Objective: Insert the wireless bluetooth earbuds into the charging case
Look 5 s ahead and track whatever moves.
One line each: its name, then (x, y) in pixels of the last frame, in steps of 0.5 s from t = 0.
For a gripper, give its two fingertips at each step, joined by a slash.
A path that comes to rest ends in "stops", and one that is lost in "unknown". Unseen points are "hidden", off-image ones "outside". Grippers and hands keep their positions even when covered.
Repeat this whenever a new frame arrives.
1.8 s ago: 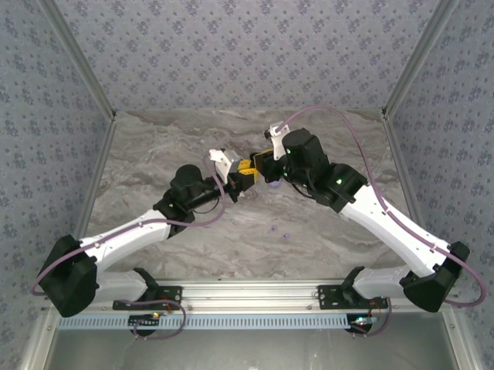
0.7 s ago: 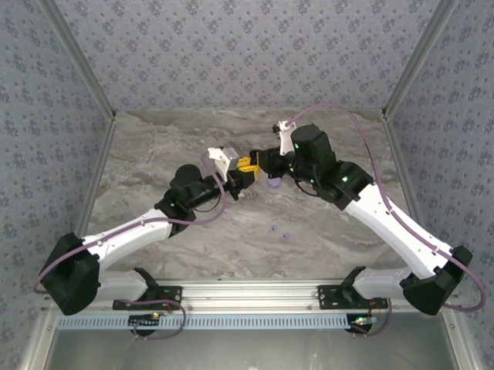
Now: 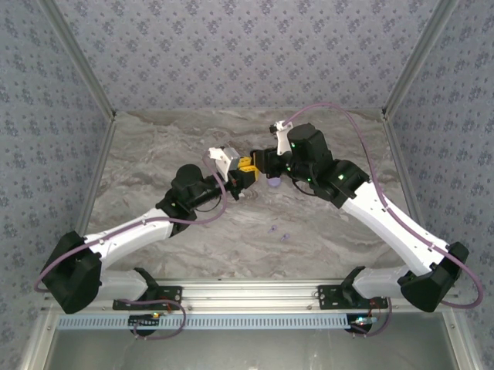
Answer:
black charging case: (256, 157) (256, 156) (256, 156) (256, 155) (261, 157) (263, 159) (265, 160) (263, 165) (253, 172) (273, 194) (276, 201)
robot's left gripper: (257, 163)/(259, 166) (257, 162)/(259, 165) (257, 161)/(259, 164) (257, 159)/(259, 162) (260, 163)/(262, 167) (263, 165)/(265, 169) (264, 167)/(266, 171) (263, 166)/(265, 170) (248, 171)/(251, 172) (276, 197)/(278, 198) (272, 206)/(277, 207)
robot's right gripper: (256, 156)/(262, 155) (255, 155)/(262, 153) (255, 154)/(263, 152) (258, 151)/(273, 147) (268, 158)/(284, 152) (257, 163)/(266, 155) (262, 168)/(270, 157) (276, 160)/(297, 153) (320, 166)/(344, 173) (321, 166)/(341, 175) (322, 167)/(342, 176)

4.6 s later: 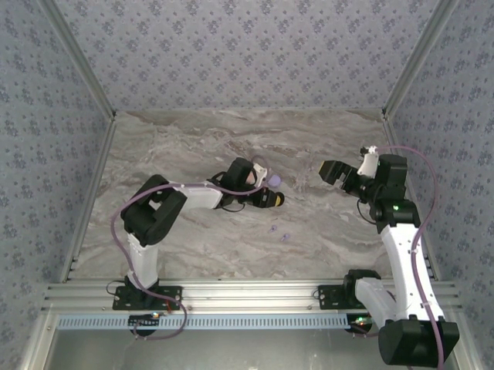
purple charging case: hidden hidden (212, 187) (212, 187) (212, 187) (212, 187) hidden hidden hidden hidden (194, 193)
robot's left gripper: (276, 200)/(278, 201) (270, 206)/(277, 208) (253, 182)/(266, 186) (185, 159)/(209, 157) (152, 179)/(175, 167) (150, 181)/(172, 168) (149, 183)/(172, 170) (149, 183)/(171, 171) (148, 183)/(170, 171) (146, 185)/(168, 172) (144, 184)/(167, 171)
robot's right gripper: (322, 166)/(342, 175) (322, 167)/(343, 177) (304, 175)/(327, 178) (251, 182)/(275, 172) (213, 186)/(232, 171) (196, 192)/(213, 177) (199, 200)/(215, 183) (201, 210)/(216, 192) (197, 215)/(212, 197) (187, 223)/(201, 203) (193, 217)/(209, 198)

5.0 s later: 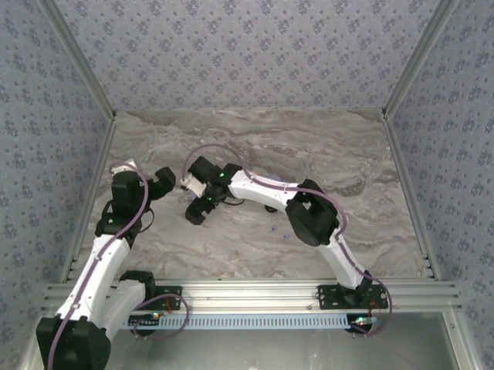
purple charging case: (194, 193) hidden hidden hidden hidden (252, 168) (254, 167) (254, 167) (256, 167) (258, 167) (261, 167)
robot's left gripper: (144, 184)/(167, 171) (142, 185)/(165, 172) (142, 186)/(165, 173) (142, 186)/(165, 173) (159, 171)/(178, 163) (216, 155)/(228, 160) (244, 170)/(251, 177) (251, 170)/(255, 175) (255, 172)/(256, 174) (258, 171)/(259, 174) (260, 171)/(261, 174)
robot's right gripper: (193, 217)/(209, 198) (188, 198)/(206, 181) (190, 202)/(204, 187) (197, 202)/(207, 192) (232, 168)/(242, 156) (250, 177)/(256, 159) (252, 176)/(257, 159) (251, 178)/(256, 160) (251, 180)/(260, 155) (273, 176)/(293, 146) (269, 172)/(289, 149)

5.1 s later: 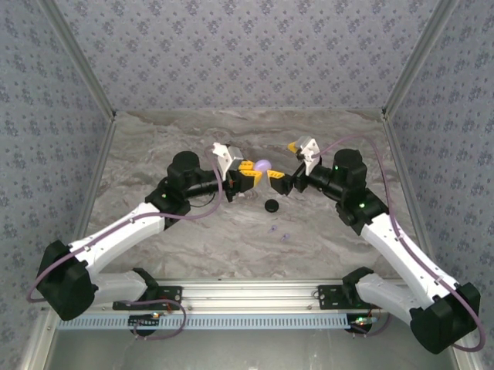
purple charging case: (262, 166) (262, 163) (261, 163) (249, 161) (243, 161) (243, 161) (243, 162) (243, 163) (243, 163) (248, 161) (254, 159)
robot's left gripper: (259, 170)/(261, 173) (258, 169)/(260, 172) (257, 169)/(259, 172) (242, 166)/(244, 169) (240, 165)/(243, 168) (240, 167)/(243, 170) (240, 168)/(243, 171) (240, 168)/(243, 171) (240, 168)/(243, 171) (246, 167)/(249, 170) (252, 163)/(254, 167)
robot's right gripper: (268, 170)/(288, 148) (269, 160)/(290, 138) (275, 159)/(297, 138) (289, 187)/(308, 184) (281, 224)/(297, 224) (281, 229)/(294, 228) (282, 233)/(291, 233) (283, 236)/(291, 236) (285, 234)/(290, 234) (286, 176)/(292, 175) (266, 155)/(271, 153)

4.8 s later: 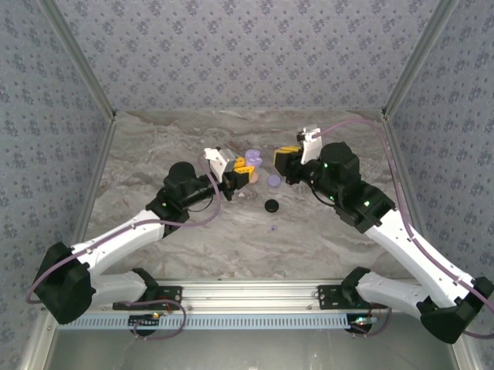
purple charging case: (253, 159) (254, 158) (255, 159) (255, 159) (256, 160) (256, 160) (255, 159) (255, 158) (243, 153) (236, 150) (235, 151)
purple earbud: hidden hidden hidden hidden hidden hidden hidden (258, 159) (247, 153) (240, 150) (239, 150)
robot's left gripper: (251, 164)/(253, 167) (252, 163)/(254, 167) (253, 164)/(256, 168) (253, 164)/(256, 168) (253, 165)/(256, 169) (253, 166)/(256, 169) (253, 166)/(255, 169) (253, 164)/(255, 167) (238, 157)/(241, 160) (234, 156)/(237, 159) (232, 157)/(236, 160)
robot's right gripper: (275, 153)/(281, 151) (263, 154)/(269, 152) (259, 150)/(264, 148) (258, 152)/(263, 149) (259, 155)/(264, 153) (259, 157)/(265, 155) (258, 160)/(264, 158) (262, 154)/(277, 150) (280, 185)/(295, 184) (271, 224)/(284, 223) (270, 227)/(280, 225)

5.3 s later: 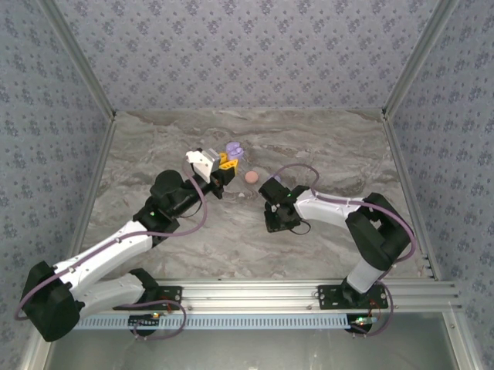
purple charging case: (235, 151) (239, 155) (243, 159) (249, 162) (255, 165) (259, 167) (259, 167) (259, 168) (259, 165) (261, 162) (263, 162)
purple earbud: (239, 150) (242, 154) (245, 157) hidden hidden hidden hidden hidden (263, 165) (266, 161) (268, 161)
robot's left gripper: (232, 157)/(236, 160) (232, 158)/(235, 160) (244, 166)/(247, 169) (255, 171)/(257, 174) (257, 173)/(259, 177) (257, 173)/(259, 177) (257, 174)/(259, 177) (257, 174)/(259, 178) (257, 172)/(259, 176) (259, 166)/(260, 170) (261, 168)/(263, 172)
robot's right gripper: (272, 227)/(280, 225) (274, 228)/(279, 227) (275, 182)/(280, 180) (272, 160)/(276, 156) (259, 162)/(263, 157) (258, 162)/(262, 156) (258, 164)/(262, 158) (257, 169)/(261, 163) (261, 169)/(272, 153) (269, 163)/(283, 148) (257, 172)/(264, 159)

